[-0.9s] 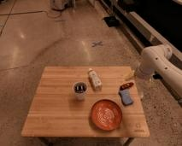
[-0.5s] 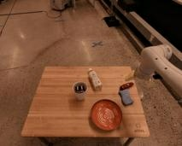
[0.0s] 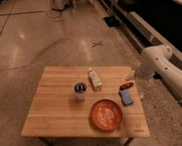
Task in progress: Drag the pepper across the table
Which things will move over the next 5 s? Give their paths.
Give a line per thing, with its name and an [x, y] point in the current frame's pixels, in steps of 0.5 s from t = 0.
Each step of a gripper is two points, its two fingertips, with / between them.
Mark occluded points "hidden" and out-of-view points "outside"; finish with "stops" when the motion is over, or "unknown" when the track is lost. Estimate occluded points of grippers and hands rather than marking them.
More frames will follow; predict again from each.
dark red pepper: [127, 86] [127, 86] [127, 86] [127, 86] [127, 86] [127, 86] [126, 86] [123, 87] [119, 88] [115, 90] [111, 92]
robot's right gripper: [144, 85]/[124, 80] [144, 85]/[124, 80] [144, 85]/[124, 80] [140, 87]/[121, 84] [130, 90]/[112, 87] [126, 89]/[109, 85] [127, 89]/[113, 84] [121, 88]/[117, 87] [115, 90]/[114, 89] [110, 93]/[109, 92] [106, 96]/[105, 95]

